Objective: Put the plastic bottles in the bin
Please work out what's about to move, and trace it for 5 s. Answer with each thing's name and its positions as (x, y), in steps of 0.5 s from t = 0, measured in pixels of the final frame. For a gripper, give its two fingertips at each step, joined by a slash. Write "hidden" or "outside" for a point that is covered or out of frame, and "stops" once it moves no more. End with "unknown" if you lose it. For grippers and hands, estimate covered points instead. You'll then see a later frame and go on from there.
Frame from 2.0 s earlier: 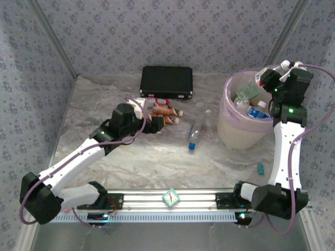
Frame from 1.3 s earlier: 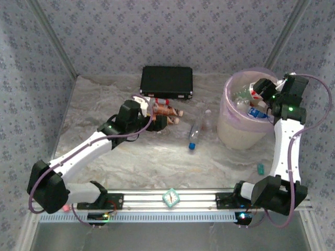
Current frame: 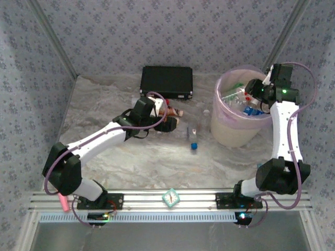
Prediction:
square bottle with blue cap: (193, 134) (192, 134) (192, 134) (191, 132) (187, 129) (165, 111) (156, 107) (159, 103) (175, 89) (234, 69) (234, 75)
robot's left gripper: (159, 120)/(175, 123) (175, 132)/(191, 135) (180, 138)/(197, 138) (183, 138)/(196, 138) (181, 134)/(191, 135) (158, 118)/(166, 118) (157, 115)/(164, 116) (159, 112)/(165, 113) (154, 111)/(165, 114) (151, 110)/(164, 113) (150, 110)/(163, 112)
robot's right gripper: (249, 88)/(258, 93) (252, 85)/(270, 93) (246, 87)/(266, 95) (242, 88)/(262, 96) (239, 89)/(257, 97) (191, 88)/(207, 90) (153, 101)/(167, 101) (154, 97)/(163, 98) (166, 81)/(174, 82) (243, 59)/(251, 65) (239, 71)/(250, 83)

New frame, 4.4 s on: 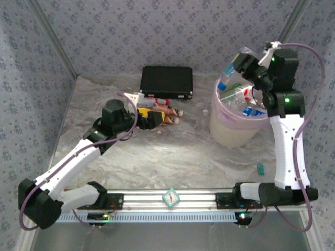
clear bottle with red and white label: (246, 93) (246, 93) (246, 93) (246, 96) (247, 99) (244, 100) (246, 98) (246, 98) (246, 98) (246, 98) hidden
square bottle with blue cap: (234, 68) (234, 73) (234, 79) (232, 84) (230, 90) (229, 91) (230, 89) (230, 89) (230, 89) (230, 89) hidden
clear bottle with white cap: (205, 121) (205, 121) (205, 121) (205, 121) (205, 121) (205, 121) (205, 121) (205, 121) (204, 120) (194, 114) (165, 103)
robot's left gripper: (150, 111)/(163, 114) (150, 110)/(163, 112) (150, 111)/(164, 112) (150, 111)/(163, 112) (149, 111)/(163, 112) (152, 115)/(165, 115) (180, 122)/(194, 121) (193, 129)/(205, 126) (199, 129)/(206, 128) (191, 127)/(198, 125) (161, 109)/(167, 107)
robot's right gripper: (237, 59)/(245, 64) (239, 70)/(248, 80) (248, 63)/(258, 68) (237, 79)/(247, 81) (243, 74)/(253, 77) (234, 87)/(242, 89) (244, 79)/(258, 84) (239, 83)/(253, 90) (240, 85)/(254, 92) (237, 85)/(251, 91) (186, 95)/(199, 95)

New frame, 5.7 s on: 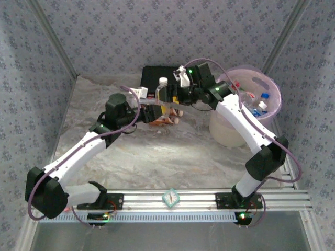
clear bottle with white cap: (163, 98) (165, 98) (192, 82) (216, 79) (227, 91) (238, 102) (236, 98) stops
brown coffee bottle: (163, 120) (163, 120) (163, 120) (163, 120) (163, 120) (163, 120) (163, 120) (163, 120) (163, 120) (165, 120) (171, 124)
robot's left gripper: (161, 108)/(165, 109) (163, 108)/(168, 109) (157, 106)/(168, 109) (148, 101)/(163, 102) (143, 108)/(160, 108) (142, 111)/(159, 112) (142, 111)/(159, 112) (142, 112)/(159, 113) (140, 112)/(156, 111) (147, 115)/(162, 117) (157, 127)/(170, 132)
robot's right gripper: (159, 97)/(170, 100) (160, 92)/(167, 94) (174, 77)/(180, 80) (253, 67)/(260, 72) (260, 84)/(270, 87) (241, 92)/(257, 90) (251, 83)/(266, 83) (247, 95)/(256, 96) (241, 82)/(258, 86) (232, 86)/(247, 89) (232, 87)/(248, 90)

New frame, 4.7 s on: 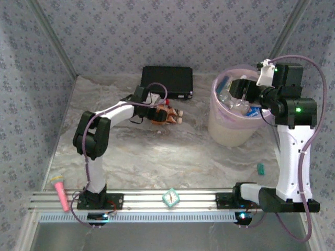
brown coffee bottle: (166, 120) (174, 127) (171, 120) (168, 113) (165, 106) (170, 100) (185, 91) (213, 80) (243, 77) (251, 90) (252, 94)
robot's left gripper: (151, 115)/(165, 118) (161, 129)/(173, 137) (167, 130)/(179, 140) (169, 133)/(177, 139) (156, 117)/(165, 120) (164, 104)/(171, 107) (170, 107)/(177, 110) (167, 102)/(181, 108) (153, 105)/(167, 106) (146, 114)/(159, 109) (146, 114)/(159, 109)
robot's right gripper: (233, 86)/(249, 90) (232, 87)/(248, 90) (233, 88)/(248, 91) (232, 88)/(247, 92) (207, 87)/(220, 90) (178, 88)/(188, 90) (175, 84)/(180, 85) (185, 71)/(190, 71) (244, 64)/(253, 63) (246, 79)/(252, 77) (247, 76)/(261, 73)

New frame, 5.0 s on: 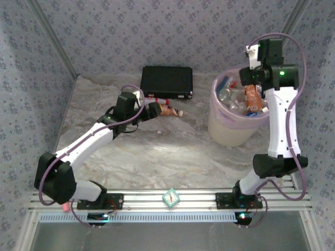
brown coffee bottle: (252, 94) (251, 93) (251, 97) (252, 101) (251, 103) stops
brown coffee bottle: (167, 110) (167, 110) (167, 110) (167, 110) (167, 110) (167, 111) (169, 112) (171, 112) (170, 111) (161, 100) (151, 89)
robot's left gripper: (146, 114)/(159, 109) (147, 114)/(159, 109) (148, 115)/(160, 110) (148, 113)/(160, 107) (149, 117)/(161, 106) (152, 117)/(160, 104) (155, 116)/(160, 106) (157, 119)/(165, 105) (161, 119)/(166, 110) (160, 104)/(165, 96) (140, 95)/(140, 86)
robot's right gripper: (246, 77)/(260, 73) (251, 82)/(257, 82) (242, 87)/(247, 87) (229, 93)/(234, 93) (240, 87)/(251, 90) (243, 88)/(255, 91) (240, 90)/(251, 92) (240, 91)/(251, 93) (240, 92)/(252, 94) (219, 95)/(229, 95) (183, 99)/(196, 96)

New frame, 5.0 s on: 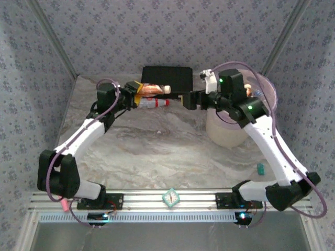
cream bin with purple liner: (239, 106) (239, 106) (239, 106) (239, 106) (239, 106) (239, 106) (239, 106) (239, 106) (224, 106) (204, 109) (193, 113)
clear bottle with white cap: hidden hidden hidden hidden (230, 100) (230, 101) (230, 102) (230, 103) (216, 105) (198, 112) (188, 118)
brown coffee bottle: (249, 101) (249, 101) (249, 101) (249, 101) (249, 101) (249, 102) (249, 102) (250, 103) (235, 98) (212, 97) (198, 99)
brown coffee bottle: (151, 89) (160, 90) (169, 90) (173, 88) (211, 72) (227, 73) (236, 79) (244, 85) (215, 92) (193, 99) (181, 107)
robot's left gripper: (140, 96)/(141, 86) (153, 97)/(152, 87) (164, 97)/(163, 87) (164, 94)/(163, 83) (158, 99)/(161, 84) (156, 106)/(162, 92) (152, 107)/(159, 95) (150, 107)/(157, 95) (135, 106)/(143, 93) (128, 110)/(135, 97) (120, 114)/(128, 100)
robot's right gripper: (183, 99)/(196, 96) (171, 91)/(183, 90) (167, 91)/(178, 91) (171, 88)/(178, 88) (198, 74)/(205, 74) (256, 75)/(265, 77) (247, 78)/(255, 80) (236, 84)/(243, 86) (212, 94)/(218, 94) (186, 103)/(192, 103) (185, 95)/(197, 92)

